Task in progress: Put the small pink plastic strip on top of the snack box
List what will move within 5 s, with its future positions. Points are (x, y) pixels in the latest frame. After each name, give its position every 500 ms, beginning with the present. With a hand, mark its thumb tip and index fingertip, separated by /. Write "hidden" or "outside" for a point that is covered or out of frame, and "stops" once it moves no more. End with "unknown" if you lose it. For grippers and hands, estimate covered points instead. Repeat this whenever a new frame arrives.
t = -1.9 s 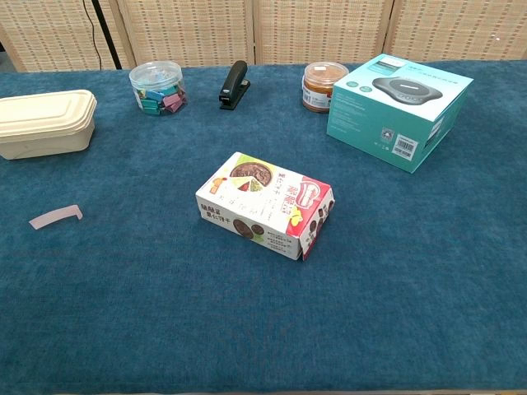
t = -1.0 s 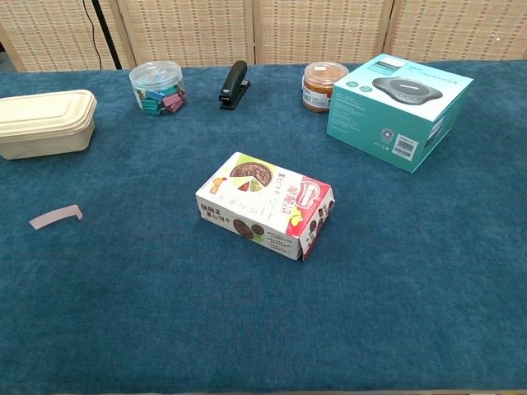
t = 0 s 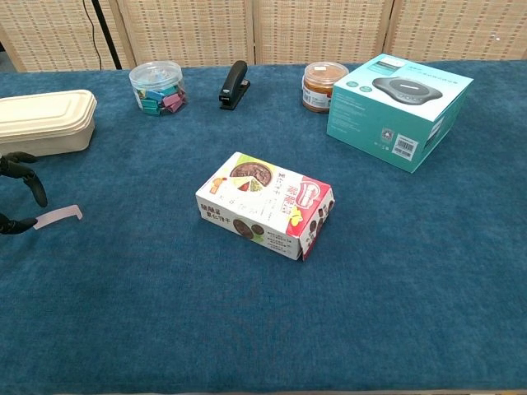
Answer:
small pink plastic strip: (57, 216) (57, 215) (57, 215) (54, 218) (54, 202) (86, 151) (147, 128) (188, 138) (219, 155) (230, 165) (233, 171)
left robot hand: (36, 221)/(44, 206) (42, 221)/(47, 212) (44, 221)/(47, 213) (44, 221)/(46, 214) (45, 199)/(47, 194) (76, 146)/(79, 141) (138, 120)/(141, 116) (179, 129)/(183, 126) (210, 145)/(214, 142) (222, 156)/(227, 152) (228, 155)/(238, 148)

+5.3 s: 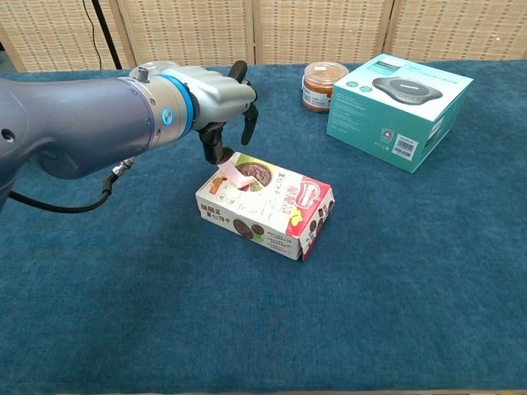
left robot hand: (231, 152)/(245, 143) (140, 141)/(161, 104) (0, 140)/(10, 98) outside outside outside outside outside outside outside outside
right robot hand: outside outside outside (525, 148)/(469, 132) (400, 118)/(324, 132) (288, 121)/(246, 149) (249, 130)/(220, 154) (247, 142)/(223, 161) (247, 156)/(227, 174) (254, 162)/(235, 180) (260, 165)/(242, 183)

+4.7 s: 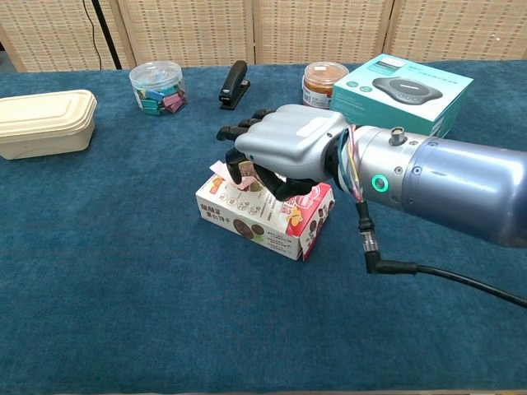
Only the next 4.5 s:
small pink plastic strip: (231, 176) (229, 178) (239, 173) (245, 172) (245, 172) (247, 173) (251, 175) stops
right robot hand: (256, 164)/(238, 183) (263, 165)/(244, 183) (274, 167)/(255, 185) (278, 169)/(259, 187) (275, 173)/(256, 191) (276, 174)/(258, 191) (281, 172)/(263, 188) (286, 173)/(267, 187) (324, 163)/(256, 86) (467, 147)/(412, 18)

